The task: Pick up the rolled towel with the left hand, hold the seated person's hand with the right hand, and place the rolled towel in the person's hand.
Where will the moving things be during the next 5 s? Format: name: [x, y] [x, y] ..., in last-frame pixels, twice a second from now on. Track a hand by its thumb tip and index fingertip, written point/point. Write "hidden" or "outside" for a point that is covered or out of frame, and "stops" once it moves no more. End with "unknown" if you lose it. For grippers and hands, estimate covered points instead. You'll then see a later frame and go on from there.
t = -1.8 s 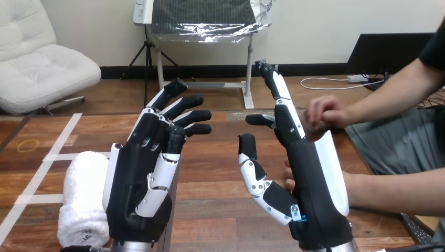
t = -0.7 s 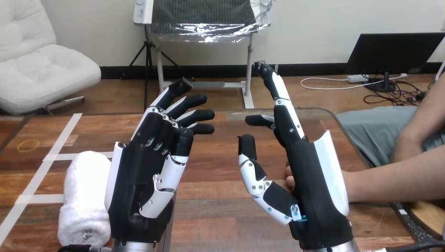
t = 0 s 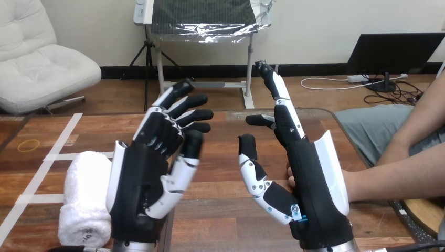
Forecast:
left robot hand: [195, 133]/[191, 84] [198, 138]/[175, 84] [186, 134]/[143, 74] [156, 123]/[96, 58] [138, 127]/[72, 65] [131, 145]/[67, 95] [137, 166]/[79, 127] [143, 185]/[89, 155] [144, 191]/[91, 164] [140, 198]/[86, 172] [132, 204]/[76, 178]

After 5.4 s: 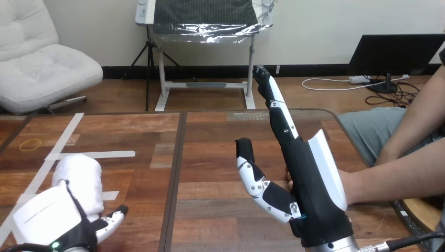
white rolled towel: [78, 200] [74, 200] [69, 199] [61, 198] [65, 194] [71, 193] [76, 194] [92, 191] [116, 184] [129, 166] [135, 141]
left robot hand: [124, 208]/[67, 182] [116, 213]/[59, 186] [104, 221]/[47, 193] [92, 228]/[38, 202] [86, 232]/[36, 197] [80, 237]/[37, 197] [81, 239]/[41, 200] [97, 239]/[58, 201] [122, 232]/[82, 197] [141, 214]/[98, 183] [152, 193]/[103, 164]

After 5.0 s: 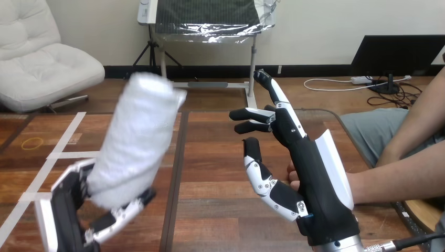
white rolled towel: [135, 141] [165, 106] [188, 100] [199, 97] [201, 97] [204, 97] [204, 97] [205, 96] [206, 96] [204, 96] [200, 97]
left robot hand: [152, 193]/[103, 164] [181, 168]/[131, 134] [202, 167]/[150, 128] [211, 166]/[159, 126] [213, 165]/[162, 125] [216, 165]/[165, 125] [216, 165]/[165, 124] [217, 165]/[165, 124] [217, 166]/[165, 124] [215, 166]/[163, 124] [211, 166]/[160, 125]
right robot hand: [251, 139]/[257, 72] [250, 136]/[257, 68] [255, 139]/[263, 74] [270, 157]/[276, 95] [292, 183]/[294, 125] [316, 189]/[319, 122] [326, 197]/[324, 132] [335, 206]/[328, 142] [345, 216]/[332, 154] [355, 226]/[338, 167] [365, 224]/[346, 167]

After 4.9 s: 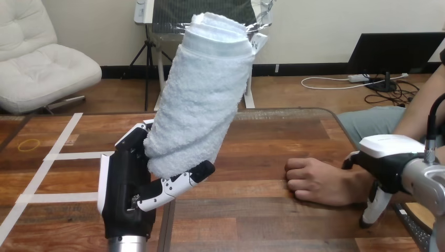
white rolled towel: [201, 97] [198, 97] [195, 97] [195, 97] [196, 97] [196, 97] [195, 98] [191, 97] [194, 99] [206, 110] [229, 138]
left robot hand: [211, 166]/[161, 125] [210, 166]/[159, 125] [208, 166]/[157, 125] [208, 166]/[157, 125] [209, 166]/[157, 125] [209, 166]/[157, 125] [208, 168]/[156, 127] [205, 167]/[152, 126] [207, 169]/[155, 127] [214, 177]/[167, 134] [226, 194]/[192, 150]
right robot hand: [364, 224]/[345, 167] [368, 224]/[351, 166] [373, 223]/[358, 166] [376, 222]/[361, 166] [378, 221]/[363, 167] [380, 221]/[366, 168] [378, 219]/[364, 170] [378, 219]/[366, 170] [376, 218]/[365, 169] stops

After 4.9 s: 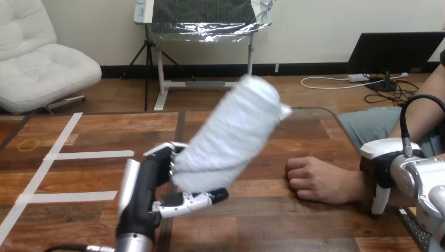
white rolled towel: [228, 136] [231, 146] [232, 148] [232, 150] [232, 154] [232, 155] [235, 155] [240, 156] [245, 153] [249, 150] [253, 148]
left robot hand: [225, 193]/[191, 148] [227, 198]/[197, 155] [229, 196]/[200, 157] [230, 194]/[202, 160] [231, 198]/[203, 164] [231, 200]/[203, 166] [234, 200]/[206, 166] [239, 200]/[211, 165] [245, 197]/[216, 163] [251, 194]/[222, 160] [256, 191]/[226, 158]
right robot hand: [375, 215]/[362, 168] [373, 215]/[361, 166] [371, 214]/[361, 165] [369, 214]/[362, 164] [365, 208]/[360, 159] [357, 203]/[355, 153] [349, 203]/[348, 152] [343, 204]/[343, 153] [341, 204]/[340, 152] stops
human hand on the left: [295, 168]/[286, 166] [294, 164]/[285, 159] [296, 158]/[287, 151] [300, 151]/[292, 136] [298, 143]/[286, 114] [289, 140]/[276, 105] [279, 139]/[261, 110] [274, 141]/[250, 117] [275, 138]/[250, 117] [277, 134]/[253, 115] [280, 131]/[256, 113]

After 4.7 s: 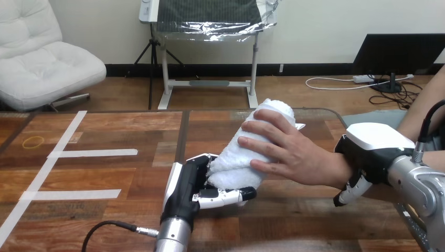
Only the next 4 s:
white rolled towel: [251, 149] [255, 147] [258, 146] [262, 145] [271, 143] [282, 139] [292, 128] [300, 118] [302, 113]
left robot hand: [254, 192]/[224, 159] [258, 191]/[228, 157] [263, 189]/[232, 156] [267, 189]/[236, 156] [279, 193]/[249, 157] [293, 198]/[263, 157] [301, 193]/[268, 141] [302, 188]/[267, 134] [300, 184]/[267, 127]
right robot hand: [338, 203]/[337, 151] [340, 201]/[340, 150] [343, 200]/[342, 149] [346, 201]/[342, 147] [348, 200]/[340, 140] [351, 199]/[338, 131] [346, 191]/[342, 119] [336, 181]/[343, 104] [333, 175]/[342, 96]
human hand on the left: [278, 132]/[254, 114] [282, 130]/[258, 112] [286, 128]/[261, 110] [290, 128]/[265, 109] [298, 122]/[273, 102] [307, 115]/[282, 93] [317, 105]/[295, 81] [325, 98]/[304, 71] [327, 94]/[304, 67]

